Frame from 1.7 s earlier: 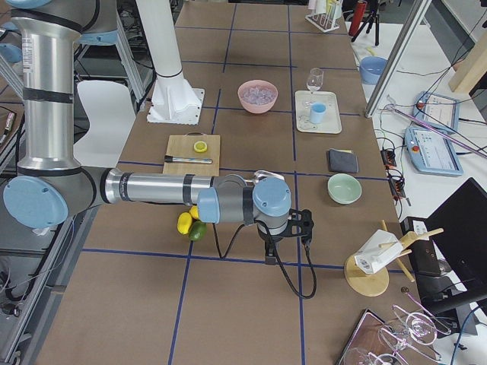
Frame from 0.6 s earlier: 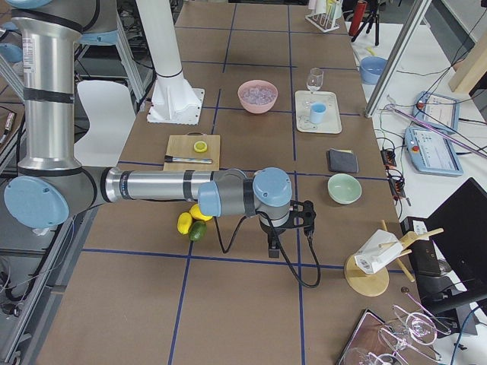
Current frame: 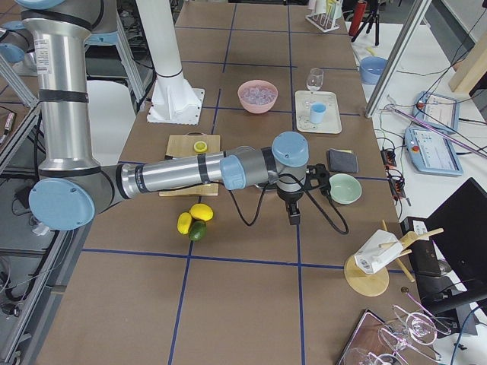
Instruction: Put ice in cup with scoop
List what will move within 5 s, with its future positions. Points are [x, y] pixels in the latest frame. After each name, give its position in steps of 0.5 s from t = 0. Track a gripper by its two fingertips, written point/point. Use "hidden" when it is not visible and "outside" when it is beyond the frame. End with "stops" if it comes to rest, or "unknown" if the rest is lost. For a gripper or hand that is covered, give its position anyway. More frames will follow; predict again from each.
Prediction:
metal scoop: [264, 180] [264, 180] [264, 180] [264, 180] [264, 180] [264, 180] [264, 180] [264, 180] [264, 178] [269, 168] [279, 150]
robot's left gripper: [292, 3]/[285, 7] [293, 17]/[284, 20] [290, 32]/[279, 34] [285, 42]/[275, 43] [284, 45]/[274, 47] stops
robot's right gripper: [287, 195]/[292, 220] [287, 177]/[290, 200] [271, 155]/[271, 175] [249, 157]/[248, 174] [240, 166]/[239, 184] [239, 172]/[240, 189] [241, 173]/[242, 188] [241, 176]/[242, 187] [241, 180]/[241, 184] [246, 171]/[246, 175] [256, 152]/[256, 156]

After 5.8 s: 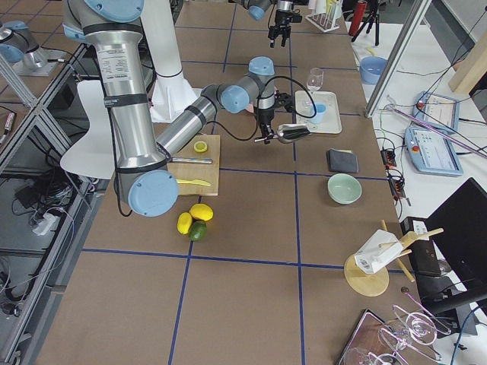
metal scoop: [288, 134] [282, 127] [276, 121] [269, 114] [259, 108] [258, 102] [260, 96] [261, 93] [262, 92] stops
robot's left gripper: [282, 48]/[272, 49] [282, 49]/[272, 50] [282, 57]/[270, 58] [274, 75]/[259, 75] [269, 80]/[254, 79] [268, 84]/[252, 82] [264, 85]/[249, 82] [265, 86]/[250, 83] [270, 86]/[254, 85] [269, 88]/[254, 88] [266, 90]/[250, 89]
robot's right gripper: [265, 141]/[267, 144] [272, 133]/[275, 135] [265, 131]/[269, 132] [255, 121]/[259, 122] [246, 116]/[251, 117] [248, 107]/[252, 108] [251, 101]/[255, 102] [252, 96]/[257, 97] stops

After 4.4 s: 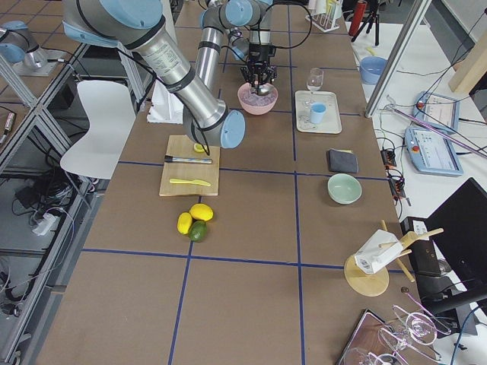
metal scoop: [263, 90] [263, 90] [263, 90] [263, 91] [262, 92] [262, 93] [261, 93] [260, 96] [259, 98] [258, 100] [257, 102]
robot's right gripper: [253, 94]/[258, 95] [253, 94]/[257, 94] [255, 92]/[260, 93] [260, 90]/[264, 91] [258, 93]/[263, 93] [256, 93]/[261, 93] [256, 93]/[261, 93] [255, 95]/[260, 95] [253, 99]/[258, 99] [254, 106]/[259, 105] [254, 112]/[258, 111]

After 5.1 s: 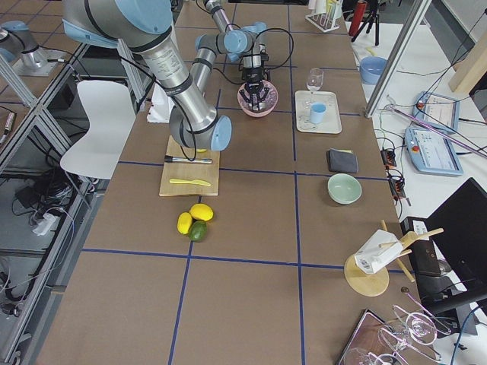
metal scoop: [257, 103] [258, 103] [258, 103] [259, 103] [261, 102] [262, 102] [261, 101] [262, 99] [266, 97] [270, 95] [276, 93]

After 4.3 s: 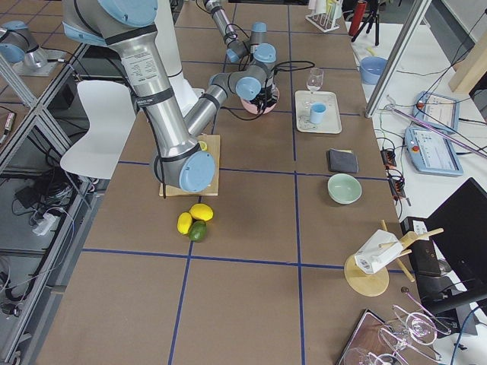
metal scoop: [268, 96] [273, 94] [279, 92] [284, 91] [292, 97] [299, 104] [303, 108] [302, 110] [301, 112] [303, 108] [304, 104]
robot's left gripper: [263, 92]/[247, 91] [263, 91]/[248, 90] [267, 89]/[252, 89] [274, 79]/[259, 79] [287, 60]/[273, 63] [302, 34]/[290, 39] [307, 11]/[298, 16] [301, 6]/[293, 12] stops
robot's right gripper: [259, 110]/[263, 110] [258, 106]/[263, 107] [261, 103]/[265, 105] [269, 104]/[273, 105] [279, 113]/[283, 116] [284, 114]/[288, 117] [286, 119]/[289, 121] [286, 118]/[289, 120] [286, 116]/[289, 119] [285, 112]/[288, 114] [288, 107]/[291, 109]

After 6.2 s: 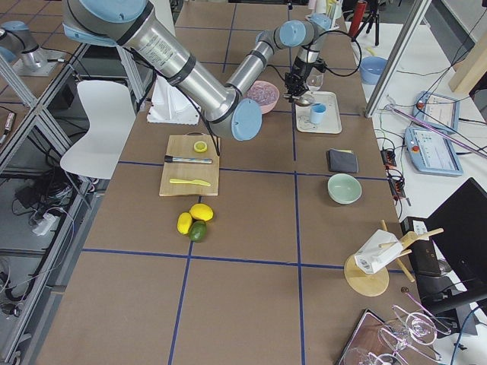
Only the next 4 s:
metal scoop: [303, 100] [302, 101] [302, 102] [301, 106] [297, 118] [294, 131] [284, 147] [274, 163] [270, 177]
robot's right gripper: [287, 100]/[290, 102] [287, 101]/[290, 103] [287, 101]/[290, 104] [286, 102]/[288, 104] [286, 114]/[289, 116] [275, 130]/[277, 133] [264, 146]/[266, 149] [249, 161]/[250, 164] [245, 176]/[245, 181]

